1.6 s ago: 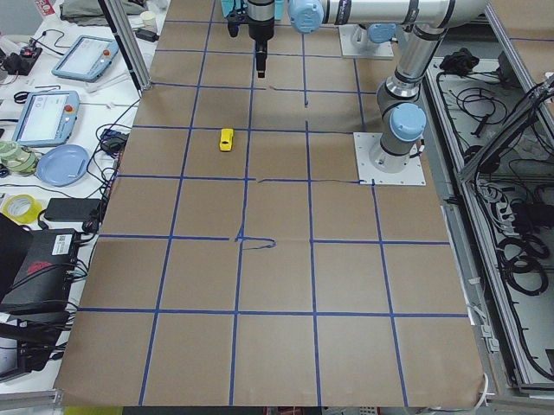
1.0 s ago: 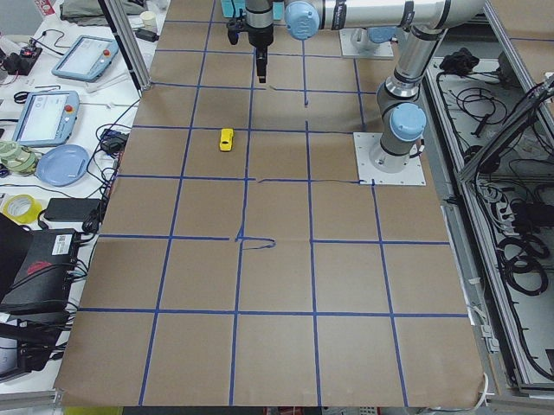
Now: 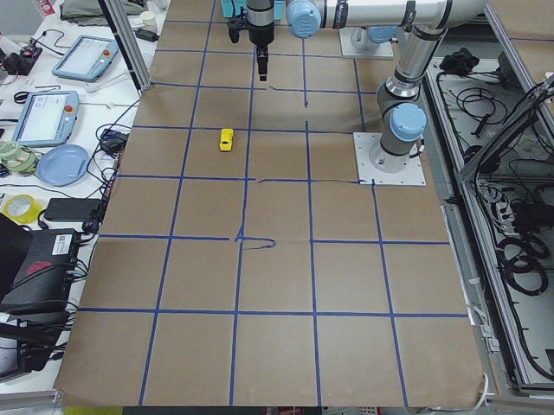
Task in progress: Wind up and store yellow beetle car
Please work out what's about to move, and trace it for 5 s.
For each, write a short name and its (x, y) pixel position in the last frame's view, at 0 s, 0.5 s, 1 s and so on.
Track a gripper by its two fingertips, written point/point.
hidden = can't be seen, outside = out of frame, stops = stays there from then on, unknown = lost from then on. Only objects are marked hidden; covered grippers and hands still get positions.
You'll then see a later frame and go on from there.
robot's left gripper: (264, 81)/(263, 63) (264, 80)/(264, 63) (265, 81)/(265, 64) (264, 80)/(264, 63) (264, 80)/(263, 62) (264, 80)/(260, 63) (262, 85)/(251, 68) (257, 91)/(237, 79) (239, 103)/(217, 93) (236, 119)/(214, 113) (239, 132)/(218, 129)

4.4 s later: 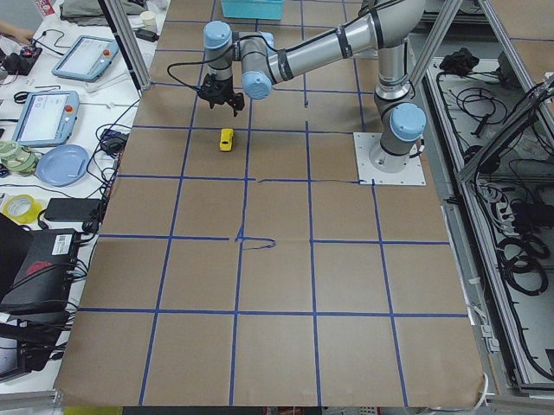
yellow toy beetle car: (226, 139) (226, 139) (226, 139) (225, 139) (224, 136) (222, 128) (223, 124) (225, 124) (225, 128) (225, 132) (225, 138)
robot's left gripper: (235, 115)/(214, 108) (238, 130)/(217, 126) (238, 137)/(217, 135) (236, 140)/(217, 139) (230, 139)/(219, 138) (227, 131)/(217, 130) (229, 120)/(219, 120) (231, 122)/(221, 121) (232, 126)/(222, 125) (232, 131)/(222, 130) (232, 138)/(221, 137)

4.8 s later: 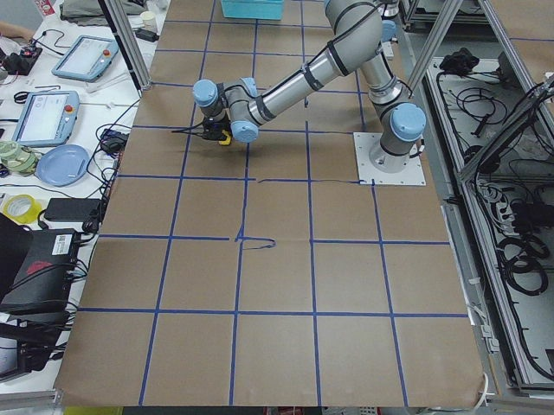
yellow toy beetle car: (225, 135) (225, 142) (225, 147) (226, 140) (229, 127) (237, 91) (245, 55) (252, 24) hidden hidden hidden
robot's left gripper: (232, 135)/(222, 134) (232, 142)/(222, 141) (232, 149)/(222, 148) (231, 149)/(220, 149) (229, 142)/(208, 139) (230, 134)/(210, 124) (232, 118)/(220, 101) (242, 92)/(236, 73) (250, 81)/(249, 62) (252, 80)/(256, 62) (254, 77)/(259, 59)
robot's right gripper: outside outside outside outside outside outside outside outside outside (261, 10)/outside (266, 28)/(254, 20)

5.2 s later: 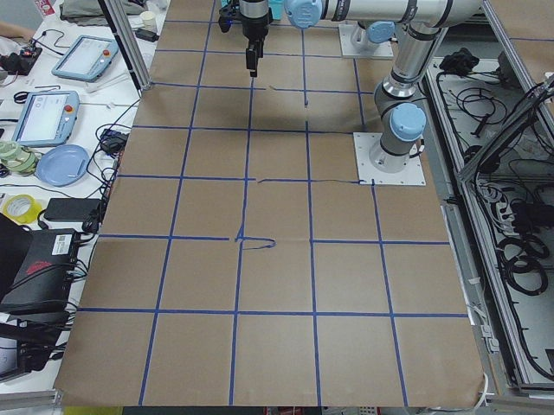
robot's left gripper: (255, 77)/(260, 59) (255, 72)/(262, 54) (257, 68)/(264, 51) (257, 68)/(264, 51) (259, 67)/(266, 50) (261, 68)/(268, 51) stops
robot's right gripper: (267, 32)/(252, 26) (264, 25)/(247, 25) (263, 20)/(246, 22) (264, 20)/(249, 22) (262, 23)/(248, 24) (258, 25)/(251, 26) (254, 26)/(246, 25) (249, 3)/(241, 2) outside outside outside

